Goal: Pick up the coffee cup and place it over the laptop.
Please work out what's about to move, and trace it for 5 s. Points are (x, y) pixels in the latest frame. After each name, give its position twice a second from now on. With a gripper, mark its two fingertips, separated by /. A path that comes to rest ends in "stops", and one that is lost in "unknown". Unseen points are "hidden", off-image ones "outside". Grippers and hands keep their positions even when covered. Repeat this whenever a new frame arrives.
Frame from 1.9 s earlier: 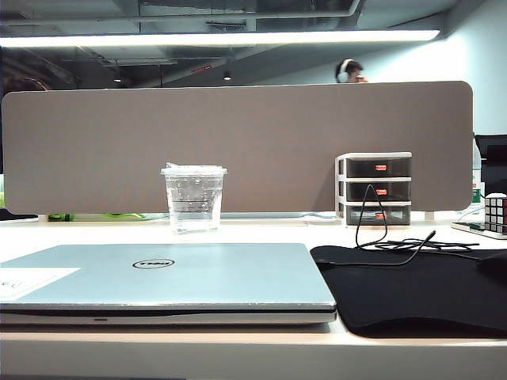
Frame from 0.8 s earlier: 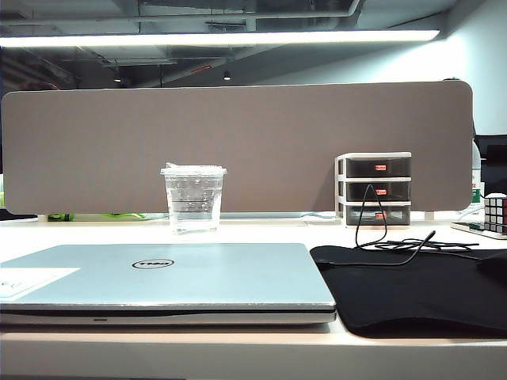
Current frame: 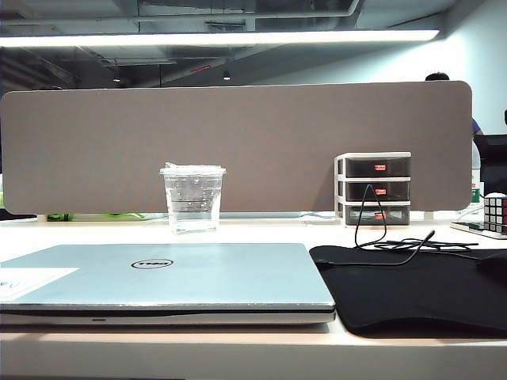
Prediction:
clear plastic cup with lid: (193, 198) (193, 198) (193, 198) (193, 198) (193, 198) (193, 198) (193, 198) (193, 198) (193, 198) (195, 194) (198, 188)
robot's left gripper: outside outside (33, 66)/(65, 30) (53, 94)/(86, 73) (47, 142)/(88, 134) (117, 140)/(141, 138) (143, 186)/(163, 181) (172, 211)/(189, 207) (188, 208)/(205, 203) (198, 195)/(214, 190) (200, 194)/(212, 192)

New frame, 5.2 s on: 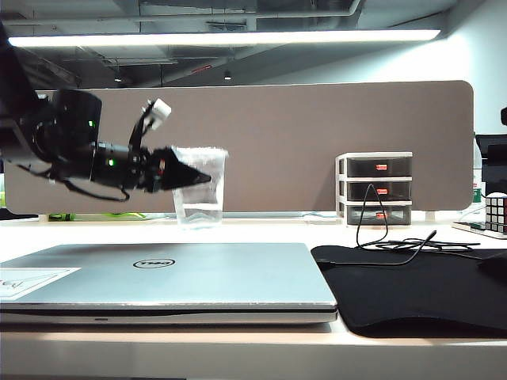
clear plastic cup with lid: (199, 186) (182, 167) (157, 187) (144, 198) stops
robot's left gripper: (200, 179)/(211, 178) (182, 156)/(195, 152) (160, 171)/(172, 167) (148, 183)/(159, 180) (146, 186)/(160, 182) (137, 209)/(152, 201) (62, 174)/(78, 156) (35, 103)/(36, 102) (2, 68)/(3, 67) outside outside
robot's right gripper: outside outside outside outside outside outside (505, 114)/(505, 114) (505, 114)/(505, 114) (505, 114)/(505, 114) outside outside

